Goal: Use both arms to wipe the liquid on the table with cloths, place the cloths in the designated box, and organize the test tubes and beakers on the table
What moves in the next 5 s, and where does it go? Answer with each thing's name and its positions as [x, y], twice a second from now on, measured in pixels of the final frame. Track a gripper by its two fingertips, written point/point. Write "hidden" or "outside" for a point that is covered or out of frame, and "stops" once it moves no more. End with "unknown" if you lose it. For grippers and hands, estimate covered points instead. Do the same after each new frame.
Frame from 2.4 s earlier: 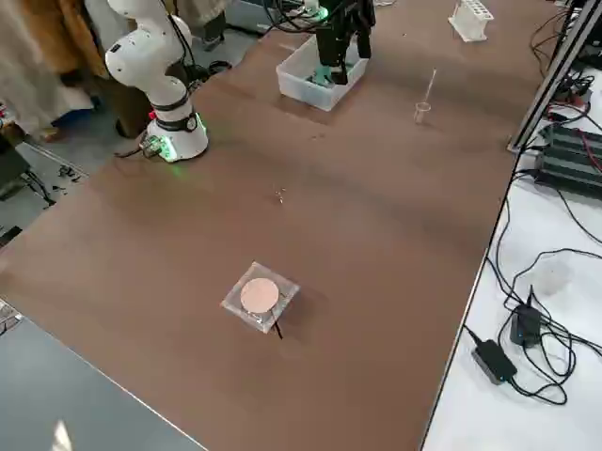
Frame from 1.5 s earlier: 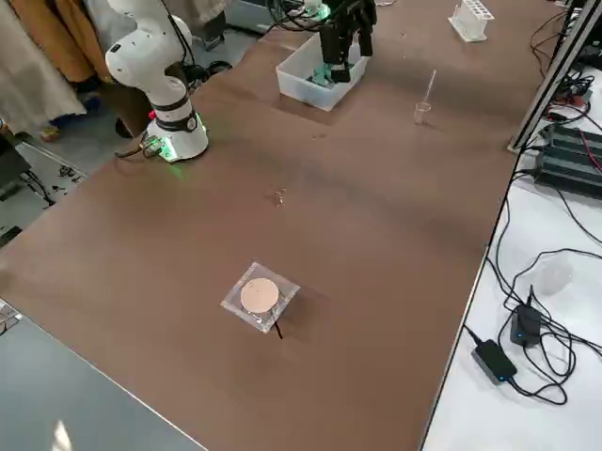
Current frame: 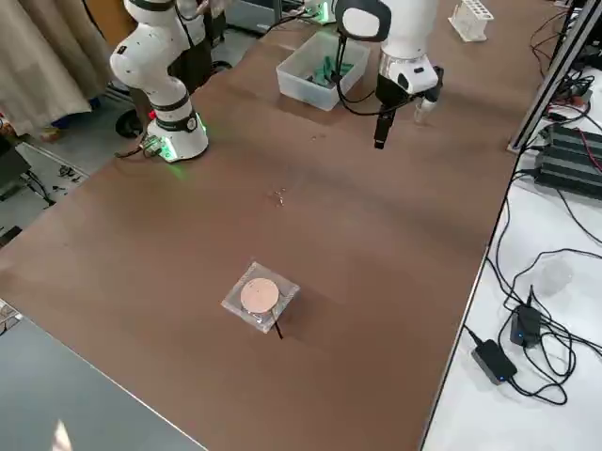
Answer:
green cloth: [330, 72] [330, 72] [330, 72] [331, 71] [337, 67] [349, 61] [371, 53] [392, 45] [401, 41] [390, 46] [380, 34]
left gripper: [378, 148]/[381, 142] [378, 149]/[381, 143] [377, 150]/[380, 145] [377, 150]/[380, 144] [377, 143]/[379, 137] [369, 130]/[374, 124] [350, 110]/[360, 101] [332, 90]/[347, 79] [319, 80]/[336, 71] [315, 86]/[330, 85] [321, 85]/[327, 84]
right gripper: outside outside outside [340, 64]/[345, 62] [350, 52]/[355, 50] [363, 42]/[368, 40] [383, 36]/[387, 34] [403, 30]/[407, 29] [408, 31]/[412, 30] [392, 42]/[396, 41] [384, 31]/[387, 30]

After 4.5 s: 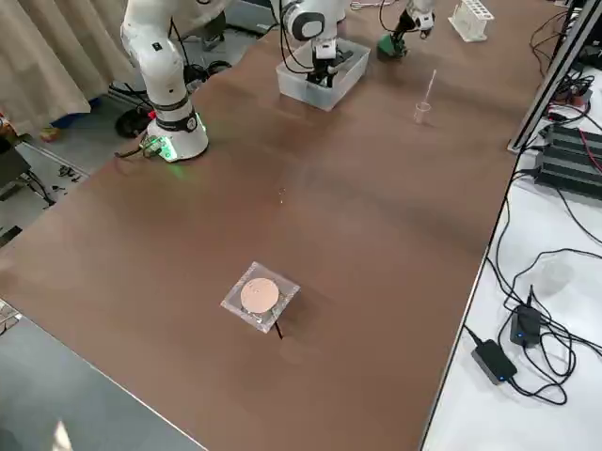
green cloth: [390, 46] [380, 34] hidden hidden hidden hidden [400, 48] [400, 36] [400, 29] [404, 42] [408, 55]
dark gray cloth: [320, 80] [320, 80] [336, 72] [342, 80] [324, 116] [307, 151] [290, 179] [274, 195] [263, 204] [275, 186] [287, 169]
left gripper: [315, 86]/[330, 85] [321, 85]/[327, 84] [337, 73]/[341, 71] [341, 80]/[345, 77] [322, 117]/[326, 114] [302, 154]/[307, 151] [284, 183]/[289, 180] [269, 201]/[274, 197] [259, 212]/[264, 208] [272, 193]/[277, 190] [285, 175]/[290, 172]
right gripper: [392, 42]/[396, 41] [384, 31]/[387, 30] [380, 26]/[384, 25] [382, 28]/[386, 27] [392, 40]/[396, 38] [401, 51]/[405, 50] [407, 53]/[411, 51] [407, 39]/[410, 37] [407, 30]/[411, 28] [412, 44]/[415, 42] [416, 57]/[420, 56]

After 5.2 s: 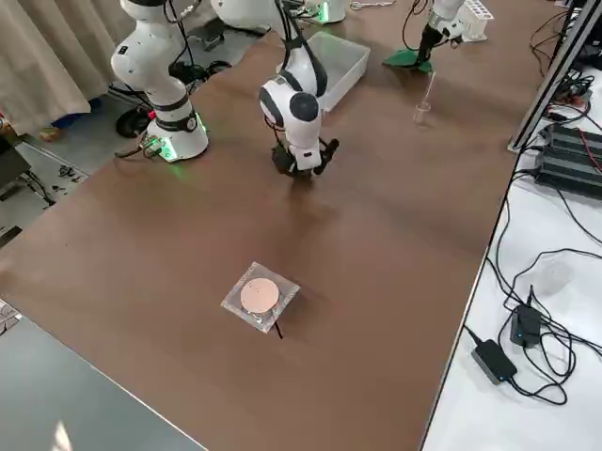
green cloth: [409, 60] [406, 41] [395, 34] [373, 42] [351, 51] [340, 56] [337, 59] [334, 62] stops
dark gray cloth: [292, 162] [260, 190] [251, 198] [274, 178] [297, 157] [312, 122] [321, 79] [330, 35] [318, 57] [319, 65] [321, 72]
left gripper: [291, 168]/[295, 165] [258, 196]/[263, 192] [248, 204]/[253, 200] [272, 182]/[277, 179] [295, 161]/[300, 158] [310, 126]/[314, 123] [317, 82]/[322, 79] [325, 39]/[330, 36] [311, 56]/[316, 54] [329, 62]/[337, 55] [347, 68]/[357, 56]
right gripper: [418, 63]/[421, 61] [415, 32]/[419, 31] [404, 17]/[408, 16] [380, 25]/[383, 24] [355, 33]/[359, 32] [365, 43]/[368, 40] [397, 52]/[401, 49] [429, 62]/[433, 57] [434, 70]/[436, 64] [436, 72]/[439, 65] [438, 74]/[442, 65]

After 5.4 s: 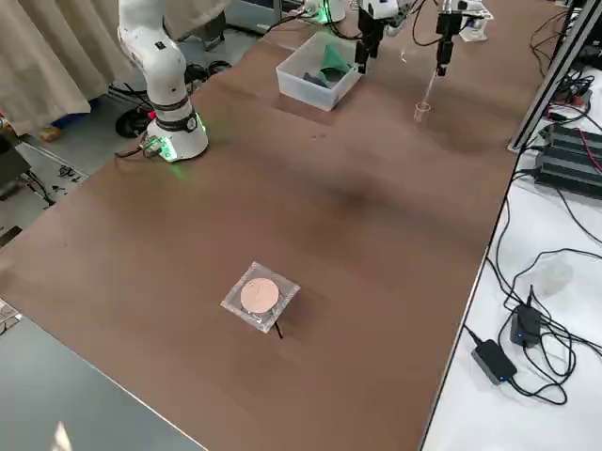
glass test tube: [427, 94] [427, 94] [427, 94] [427, 94] [427, 94] [427, 94] [427, 94] hidden hidden [432, 83] hidden
left gripper: [361, 72]/[373, 57] [366, 87]/[375, 70] [374, 94]/[381, 76] [384, 97]/[390, 78] [394, 91]/[399, 76] [404, 85]/[409, 74] [413, 79]/[422, 76] [422, 71]/[439, 84] [418, 85]/[438, 101] [411, 102]/[430, 115] [412, 105]/[432, 117]
right gripper: [440, 75]/[444, 66] [439, 77]/[443, 67] [439, 79]/[443, 70] [439, 81]/[442, 72] [436, 82]/[439, 75] [433, 83]/[436, 77] [431, 83]/[435, 79] [431, 82]/[435, 77] [434, 74]/[437, 70] [436, 66]/[440, 63] outside

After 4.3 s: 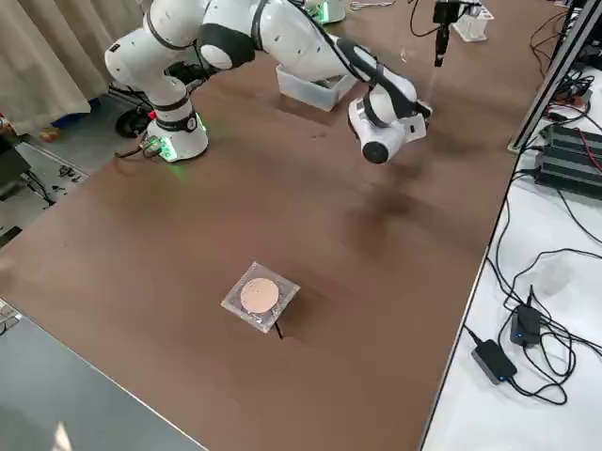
glass test tube: [432, 83] hidden hidden hidden hidden [461, 15] stops
small glass beaker: [421, 113] [421, 113] [421, 113] [421, 113] [421, 113] [421, 113] [421, 113] [426, 111] [431, 108] [432, 116] [427, 137]
left gripper: [410, 101]/[430, 115] [411, 104]/[431, 116] [413, 106]/[432, 118] [414, 109]/[434, 119] [414, 110]/[433, 120] [414, 110]/[432, 119] [415, 109]/[430, 116] [420, 108]/[436, 115] [426, 108]/[442, 115] [427, 115]/[444, 123] [421, 136]/[440, 145]

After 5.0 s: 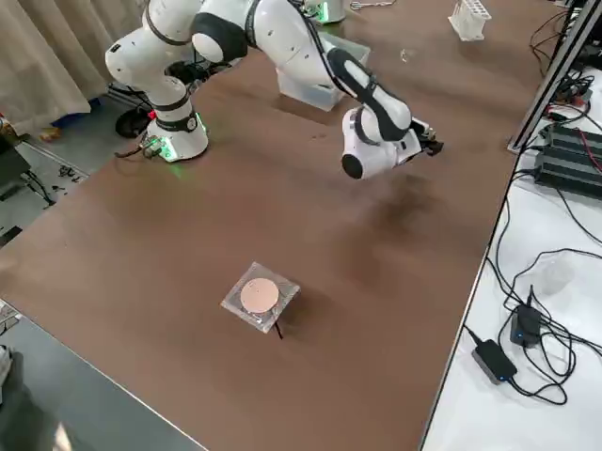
small glass beaker: [427, 137] [400, 156] [374, 174] [347, 193] [303, 219] [254, 257] [257, 266] [259, 275] [261, 281] [261, 283] [261, 286]
left gripper: [421, 136]/[440, 145] [394, 153]/[414, 163] [367, 171]/[388, 182] [340, 188]/[361, 200] [300, 207]/[318, 229] [250, 241]/[273, 268] [251, 248]/[275, 277] [252, 256]/[277, 287] [255, 260]/[280, 290] [260, 262]/[282, 290] [264, 263]/[283, 290]

